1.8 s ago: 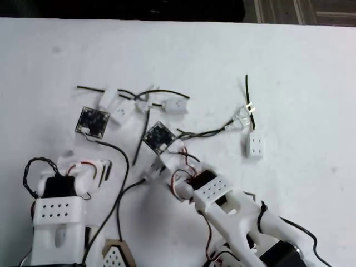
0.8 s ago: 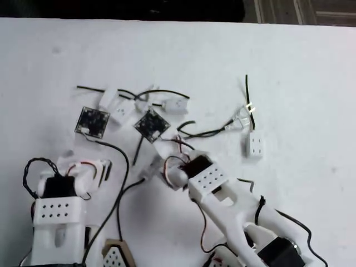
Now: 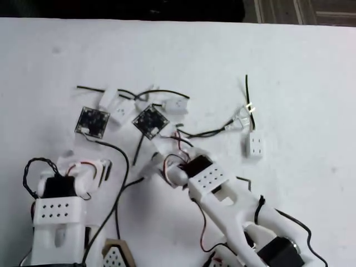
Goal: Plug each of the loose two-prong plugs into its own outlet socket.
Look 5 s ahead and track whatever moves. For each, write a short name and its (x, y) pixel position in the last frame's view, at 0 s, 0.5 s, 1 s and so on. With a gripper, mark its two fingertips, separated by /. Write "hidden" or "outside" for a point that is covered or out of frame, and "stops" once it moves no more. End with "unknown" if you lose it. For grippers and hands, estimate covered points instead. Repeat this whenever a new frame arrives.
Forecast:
white outlet socket with black cord: (154, 169) (153, 168) (154, 167) (167, 143) (188, 86) (204, 46) (208, 51) (210, 57) (211, 60) stops
right gripper: (157, 165)/(165, 157) (156, 164)/(164, 157) (158, 163)/(166, 156) (171, 139)/(180, 133) (192, 84)/(202, 80) (210, 43)/(221, 44) (211, 51)/(223, 50) (204, 67)/(224, 61) (178, 90)/(200, 78) (165, 109)/(182, 95) (168, 116)/(179, 101)

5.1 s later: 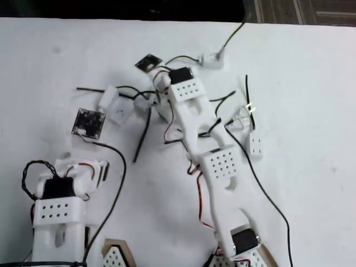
white outlet socket with black cord: (174, 108) (176, 108) (190, 84) (220, 74) (224, 111) (195, 141) (188, 153) (196, 154) (203, 157) (207, 159) (208, 159)
white outlet socket with black cord: (121, 111) (120, 112) (146, 81) (172, 68) (181, 108) (156, 132) (150, 140) (156, 136) (160, 133) (161, 132) hidden
white two-prong plug with black cord: (153, 96) (156, 95) (171, 63) (200, 49) (204, 88) (175, 115) (174, 132) (186, 137) (192, 136) stops
left gripper: (68, 157)/(75, 158) (68, 157)/(75, 158) (68, 157)/(75, 158) (68, 157)/(75, 158) (68, 157)/(75, 158) (62, 158)/(69, 159) (60, 159)/(67, 160) (68, 158)/(76, 161) (89, 156)/(98, 163) (132, 148)/(144, 163) (159, 145)/(168, 158)
right gripper: (168, 116)/(179, 102) (169, 116)/(180, 103) (184, 92)/(196, 80) (213, 83)/(228, 71) (217, 118)/(231, 107) (190, 149)/(203, 137) (182, 165)/(197, 149) (192, 168)/(211, 152) (209, 169)/(230, 157) (233, 165)/(248, 162) (240, 163)/(253, 162)

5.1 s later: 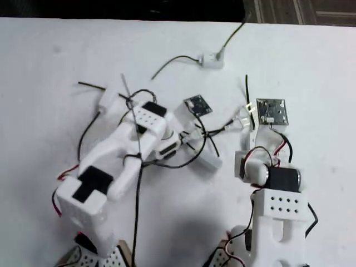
white outlet socket with black cord: (208, 159) (208, 159) (208, 159) (208, 159) (208, 159) (208, 159) (208, 159) (207, 157) (166, 108) (97, 101) (86, 122)
white outlet socket with black cord: hidden hidden hidden (160, 132) hidden hidden (160, 132) (159, 132) hidden (141, 135) (141, 135)
white two-prong plug with black cord: (193, 135) (190, 129) (161, 103) (143, 87) (142, 87) (142, 88) (142, 88) (142, 88) (142, 88) hidden hidden
left gripper: (162, 145)/(171, 157) (169, 143)/(171, 147) (142, 123)/(146, 127) (142, 120)/(147, 127) (182, 140)/(188, 156) (192, 143)/(195, 160) (204, 147)/(204, 167) (204, 150)/(204, 165) (163, 102)/(169, 118) (90, 96)/(104, 111) (91, 124)/(104, 140)
right gripper: (240, 163)/(253, 162) (240, 163)/(253, 162) (240, 163)/(253, 162) (242, 163)/(255, 163) (247, 162)/(260, 164) (258, 160)/(271, 164) (260, 160)/(273, 164) (260, 160)/(273, 164) (260, 160)/(273, 164) (260, 160)/(272, 164) (256, 160)/(269, 163)

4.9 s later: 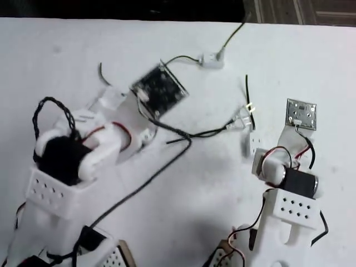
white outlet socket with black cord: (86, 122) hidden hidden hidden hidden (162, 187) (162, 180) stops
left gripper: (81, 115)/(95, 131) (133, 161)/(142, 178) (145, 185)/(152, 202) (150, 189)/(156, 206) (156, 188)/(163, 206) (159, 176)/(167, 192) (153, 154)/(165, 170) (142, 163)/(154, 178) (126, 179)/(138, 194) (114, 179)/(126, 193) (109, 176)/(118, 188)
right gripper: (257, 160)/(270, 164) (254, 160)/(267, 163) (252, 160)/(265, 162) (252, 160)/(265, 162) (252, 161)/(265, 163) (251, 161)/(265, 164) (251, 161)/(265, 164) (247, 163)/(260, 164) (241, 166)/(254, 165) stops

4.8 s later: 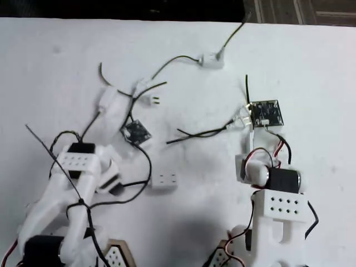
white outlet socket with black cord: (164, 180) (160, 177) (160, 175) (161, 176) (161, 176) (161, 176) (161, 176) (162, 176) (169, 174) (172, 170) (172, 168)
left gripper: (107, 179)/(119, 193) (112, 172)/(118, 181) (115, 168)/(118, 173) (107, 163)/(111, 169) (77, 160)/(83, 163) (56, 163)/(62, 163) (52, 164)/(58, 164) stops
right gripper: (240, 166)/(253, 165) (240, 166)/(253, 165) (240, 166)/(253, 165) (231, 168)/(245, 164) (201, 177)/(217, 167) (171, 188)/(184, 172) (158, 192)/(168, 173) (159, 187)/(167, 169) (169, 182)/(170, 165) (172, 177)/(172, 161) (174, 178)/(179, 162)

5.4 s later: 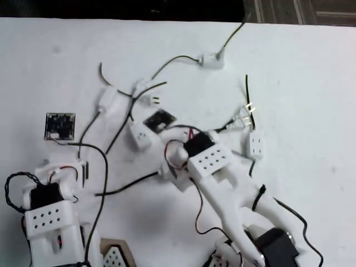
white outlet socket with black cord: (172, 169) (172, 156) stops
white two-prong plug with black cord: (239, 123) (239, 123) (239, 123) hidden hidden (239, 123) (237, 117) (237, 135) hidden hidden hidden
right gripper: (177, 181)/(188, 165) (183, 170)/(196, 159) (202, 165)/(214, 151) (224, 146)/(231, 129) (229, 137)/(236, 120) (231, 131)/(239, 116) (234, 124)/(240, 113) (236, 142)/(243, 119) (230, 153)/(238, 123) (225, 155)/(233, 123) (222, 155)/(231, 123)

